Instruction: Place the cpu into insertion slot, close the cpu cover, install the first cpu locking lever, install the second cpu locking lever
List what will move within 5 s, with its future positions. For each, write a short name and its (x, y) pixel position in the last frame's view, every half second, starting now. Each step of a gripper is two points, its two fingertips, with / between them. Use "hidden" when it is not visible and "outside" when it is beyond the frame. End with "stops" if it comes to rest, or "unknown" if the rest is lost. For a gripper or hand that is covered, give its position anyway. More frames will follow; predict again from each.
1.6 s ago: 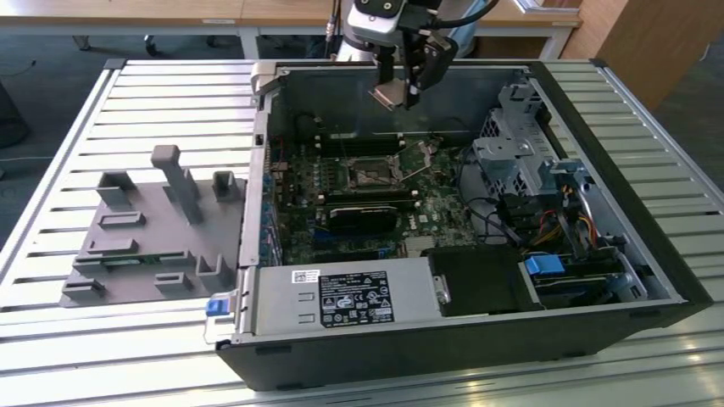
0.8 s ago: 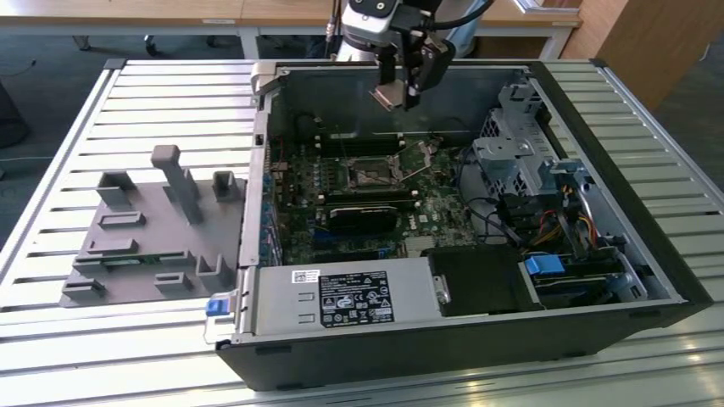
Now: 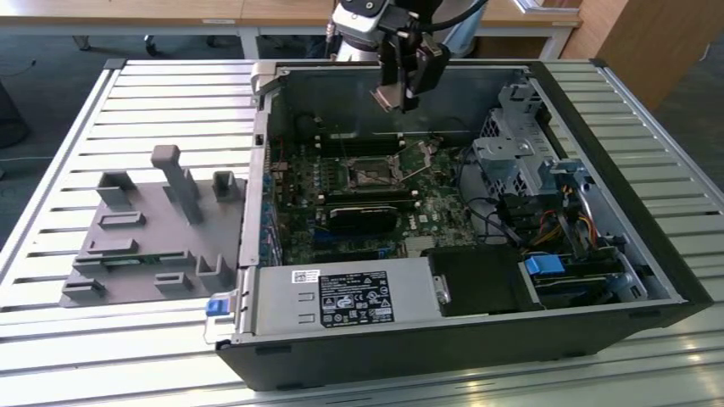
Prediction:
silver CPU chip: (391, 97) (390, 98) (389, 100) (387, 102) (384, 105) (382, 110) (380, 114) (378, 119) (377, 124) stops
gripper: (406, 119)/(389, 98) (405, 120)/(391, 99) (404, 123)/(392, 101) (399, 125)/(389, 103) (396, 127)/(387, 106) (394, 132)/(386, 110) (392, 137)/(385, 115) (390, 142)/(383, 120) (388, 145)/(381, 123) (388, 148)/(380, 127) (387, 151)/(381, 130)

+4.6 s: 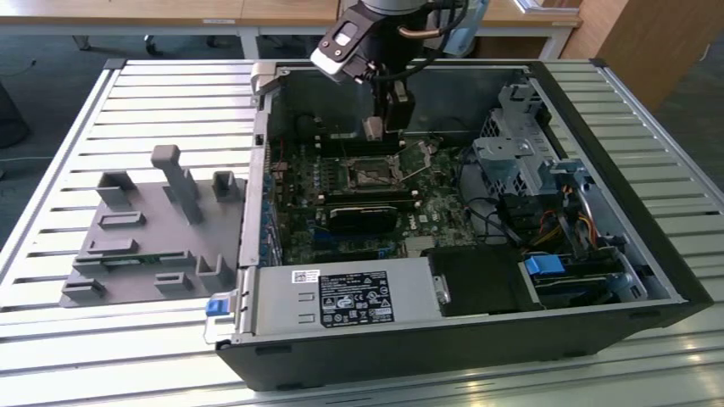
silver CPU chip: (377, 128) (376, 129) (376, 131) (376, 132) (375, 133) (374, 135) (373, 139) (373, 142) (373, 144) stops
gripper: (388, 149)/(380, 127) (387, 152)/(381, 130) (387, 153)/(381, 131) (386, 154)/(381, 132) (385, 154)/(380, 133) (384, 156)/(379, 135) (383, 159)/(379, 138) (383, 162)/(379, 141) (384, 165)/(379, 144) stops

